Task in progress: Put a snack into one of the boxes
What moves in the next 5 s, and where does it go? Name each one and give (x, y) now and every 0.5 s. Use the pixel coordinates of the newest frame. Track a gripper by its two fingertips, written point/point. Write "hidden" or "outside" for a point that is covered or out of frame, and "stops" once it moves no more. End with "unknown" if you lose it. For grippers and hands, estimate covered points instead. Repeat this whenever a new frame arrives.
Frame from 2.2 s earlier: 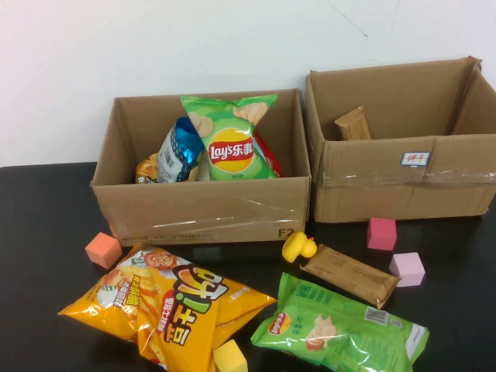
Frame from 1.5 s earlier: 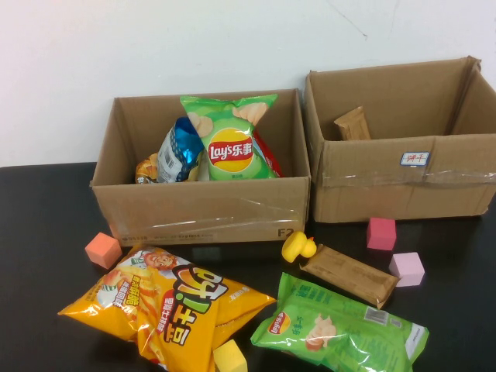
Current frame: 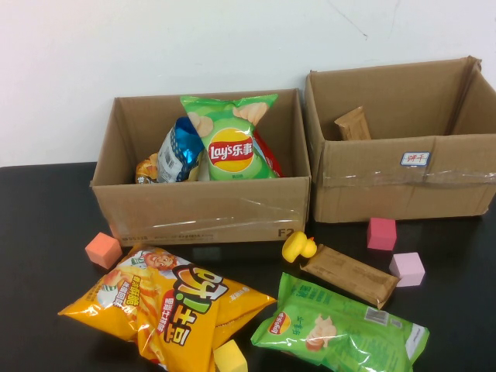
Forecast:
green potato chip bag: (339, 329) (339, 329) (339, 329) (339, 329) (339, 329) (339, 329) (339, 330) (343, 329) (290, 196) (219, 113) (184, 101)
robot's left gripper: outside outside outside outside (94, 307)/(94, 307) (89, 308)/(89, 308) (88, 316)/(88, 316) (88, 315)/(88, 315) (88, 314)/(88, 314) (88, 314)/(88, 314) (88, 310)/(88, 310)
robot's right gripper: outside outside outside outside outside (340, 323)/(360, 287) (322, 343)/(337, 312) (333, 324)/(337, 311) (303, 204)/(308, 192) (196, 63)/(203, 52) (187, 118)/(207, 92)

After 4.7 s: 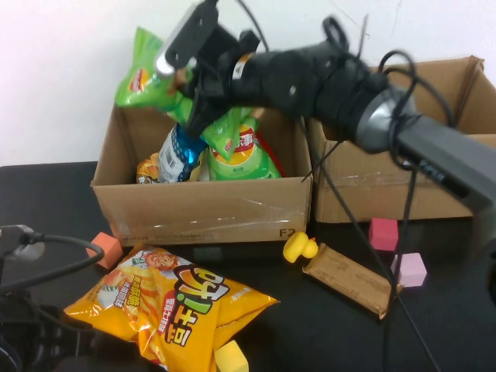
green potato chip bag: (184, 93) (183, 107) (169, 109) (157, 115) (146, 121) (142, 124) stops
brown wrapped snack bar: (351, 280) (351, 280) (351, 280) (351, 280) (351, 280) (351, 280) (350, 278) (356, 284) (377, 224) (428, 62) hidden
robot's left gripper: (87, 310)/(87, 310) (87, 310)/(88, 310) (89, 296)/(89, 296) (92, 294)/(92, 294) (92, 297)/(92, 297) (90, 291)/(91, 291) (93, 298)/(93, 298) (94, 298)/(94, 298) (96, 298)/(96, 298) (96, 294)/(96, 294) (38, 301)/(75, 279)
robot's right gripper: (187, 88)/(194, 78) (187, 113)/(211, 84) (188, 73)/(216, 43) (277, 82)/(303, 55) (365, 259)/(391, 238) (366, 281)/(387, 261) (364, 283)/(378, 267) (380, 286)/(386, 281) (404, 212)/(411, 205) (451, 56)/(461, 55) (420, 67)/(462, 70)

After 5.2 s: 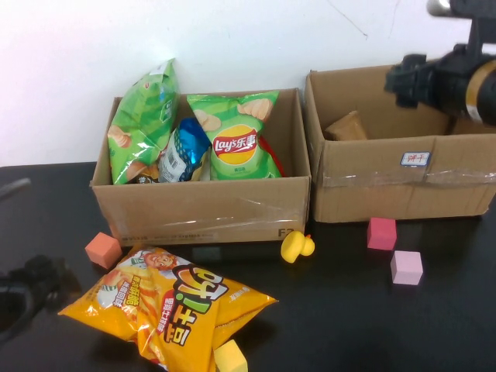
large orange-yellow snack bag: (168, 305) (170, 306) (166, 308) (206, 305) (257, 300) (246, 164) (221, 52) (229, 80) (237, 104) (238, 107) (238, 108)
robot's left gripper: (37, 290)/(76, 255) (78, 332)/(112, 298) (93, 301)/(118, 264) (158, 297)/(169, 280) (200, 277)/(208, 261) (163, 75)/(171, 57) (191, 22)/outside outside outside outside (5, 200)/(5, 200)
robot's right gripper: (416, 76)/(457, 76) (488, 169)/outside outside outside outside outside outside outside outside outside outside

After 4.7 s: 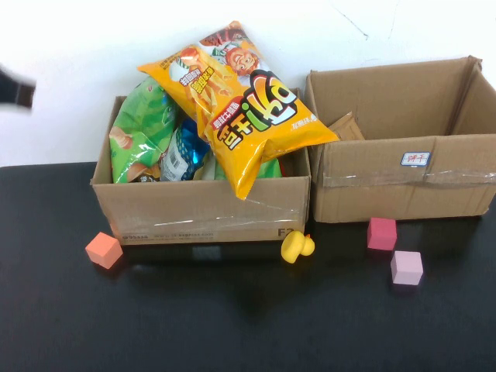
robot's left gripper: outside (0, 263)/(0, 263) outside (32, 308)/(32, 308) outside outside outside stops

